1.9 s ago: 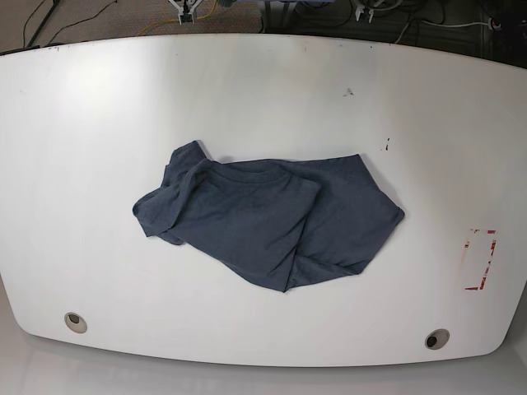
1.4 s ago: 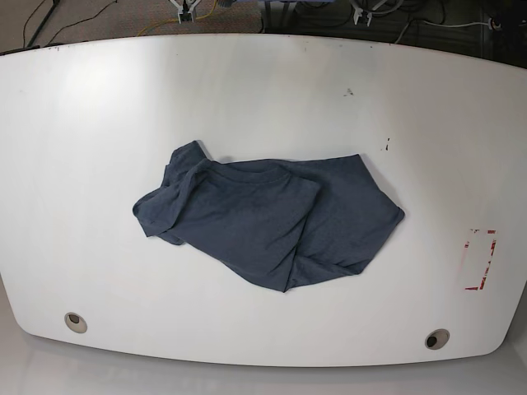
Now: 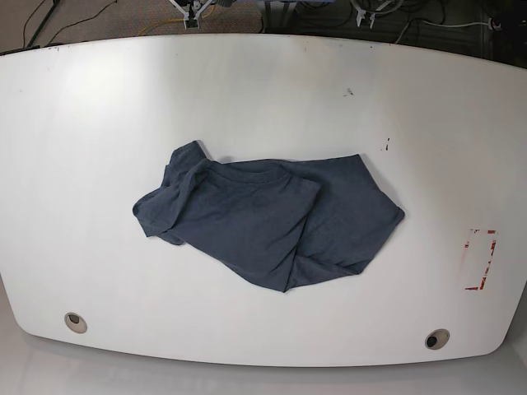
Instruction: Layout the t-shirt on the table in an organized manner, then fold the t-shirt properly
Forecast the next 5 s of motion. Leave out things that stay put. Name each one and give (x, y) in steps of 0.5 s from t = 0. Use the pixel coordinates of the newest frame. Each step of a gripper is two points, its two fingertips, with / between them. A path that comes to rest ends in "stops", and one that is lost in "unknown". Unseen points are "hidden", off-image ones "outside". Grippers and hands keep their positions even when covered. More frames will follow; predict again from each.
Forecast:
robot's left gripper: (366, 0)/outside (371, 8)/(357, 5) (377, 8)/(362, 4) outside outside outside (429, 4)/outside (453, 22)/(433, 18) (460, 43)/(440, 41) (458, 71)/(436, 71) (456, 93)/(416, 93)
robot's right gripper: (212, 4)/(198, 4) (211, 7)/(196, 7) outside outside outside outside outside (186, 3)/(166, 5) (184, 34)/(164, 36) (185, 93)/(164, 94) (208, 142)/(162, 145)

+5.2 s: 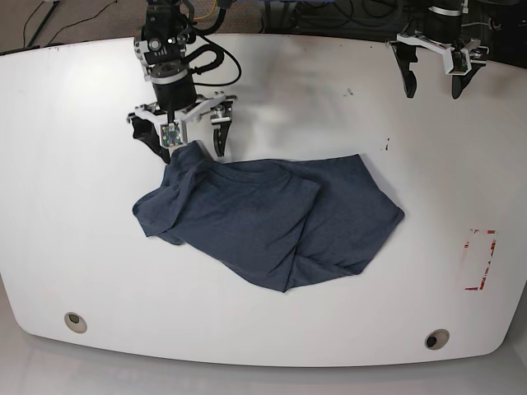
robot's left gripper: (456, 98)/(416, 98) (457, 98)/(417, 98) (457, 98)/(417, 98) (457, 99)/(417, 98) (458, 105)/(418, 104) (459, 108)/(418, 108) (458, 114)/(418, 114) (450, 144)/(412, 145) (443, 188)/(404, 191) (445, 224)/(410, 231) (423, 219)/(391, 226)
robot's right gripper: (215, 160)/(170, 164) (225, 185)/(188, 185) (211, 186)/(178, 183) (198, 188)/(172, 184) (201, 180)/(179, 177) (188, 183)/(186, 183) (182, 182)/(180, 182) (193, 191)/(191, 191) (193, 197)/(191, 197) stops

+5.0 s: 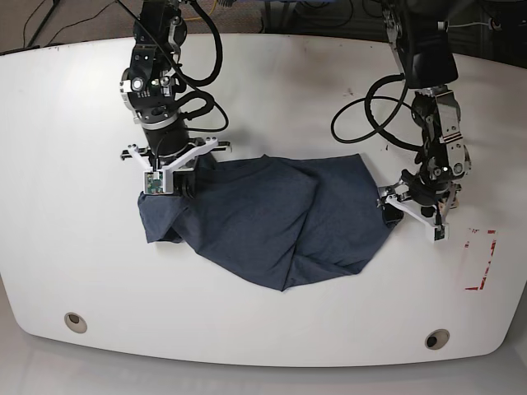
dark blue t-shirt: (272, 216) (271, 216) (270, 215) (273, 211) (280, 209) (285, 232) (294, 277) (303, 322) (301, 347) (296, 345) (301, 352)
robot's left gripper: (423, 219)/(391, 226) (406, 217)/(375, 219) (379, 215)/(376, 215) (390, 211)/(390, 211) (401, 214)/(400, 214) (436, 250)/(436, 250) (481, 306)/(480, 306) (500, 355)/(499, 355) (507, 386)/(506, 387) (512, 385)/(511, 385) outside
robot's right gripper: (192, 197)/(190, 197) (192, 197)/(190, 197) (192, 197)/(190, 197) (168, 206)/(167, 206) (146, 240)/(144, 240) (132, 275)/(130, 275) (109, 322)/(107, 322) (80, 381)/(78, 381) outside (57, 393)/(54, 393) outside

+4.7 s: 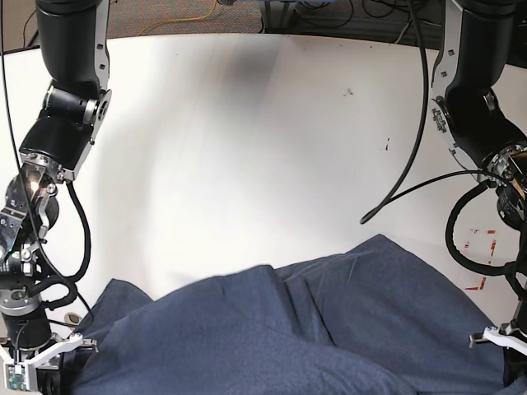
dark blue t-shirt: (295, 344) (304, 358) (304, 333) (299, 291) (297, 234) (296, 182) (298, 172) (300, 165) (302, 167) (305, 169) (314, 169)
robot's left gripper: (515, 391)/(514, 392) outside outside (484, 316)/(483, 316) (473, 208)/(472, 208) (478, 147)/(478, 146) (474, 132)/(474, 131) (485, 133)/(459, 122) (488, 135)/(458, 122) (509, 167)/(478, 157) outside/(502, 179)
robot's right gripper: outside outside outside (74, 299)/(72, 298) (106, 212)/(104, 212) (122, 157)/(120, 157) (133, 134)/(131, 134) (148, 126)/(117, 127) (150, 103)/(119, 104) (130, 142)/(100, 138) (136, 158)/(108, 153)

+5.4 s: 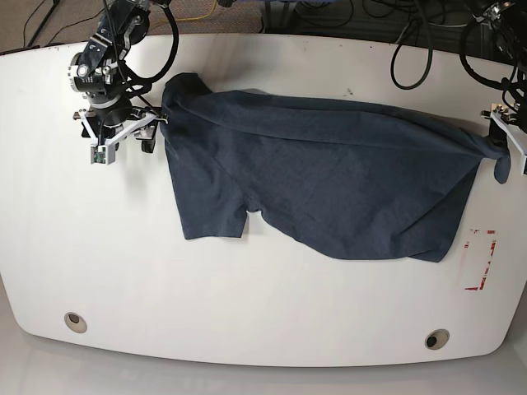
robot's left gripper: outside/(500, 155) (500, 126)/(470, 115) (507, 110)/(478, 97) (513, 103)/(486, 92) (467, 138)/(440, 122) (489, 204)/(460, 190) (509, 244)/(479, 236) (521, 261)/(492, 262) outside/(508, 261) outside/(509, 261) outside/(504, 254)
robot's right gripper: (146, 152)/(117, 149) (153, 149)/(124, 147) (154, 150)/(124, 148) (154, 150)/(124, 148) (153, 156)/(123, 153) (152, 155)/(123, 153) (152, 162)/(122, 159) (175, 150)/(146, 148) (194, 141)/(166, 141) (195, 143)/(168, 143) (183, 141)/(181, 141)

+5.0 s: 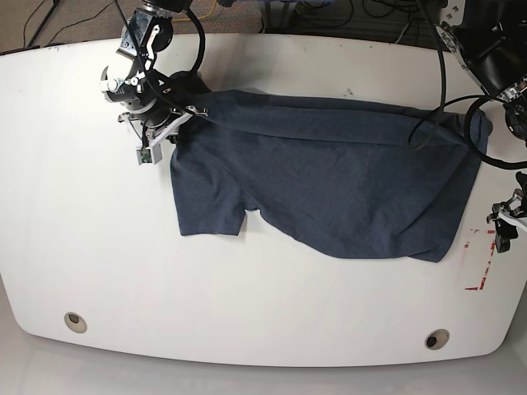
robot's left gripper: outside/(504, 254) (500, 254)/(476, 259) (462, 248)/(438, 253) (459, 236)/(436, 242) (444, 241)/(420, 244) (434, 247)/(411, 251) (466, 262)/(442, 265) (457, 241)/(434, 245) (453, 242)/(430, 247) (431, 248)/(408, 251) (418, 247)/(417, 247)
robot's right gripper: (183, 141)/(181, 141) (170, 147)/(169, 147) (176, 148)/(174, 148) (178, 149)/(177, 149) (179, 149)/(177, 149) (178, 149)/(176, 149) (178, 149)/(176, 150) (178, 149)/(176, 150) (178, 149)/(176, 150) (177, 153)/(176, 154) (177, 157)/(175, 157)

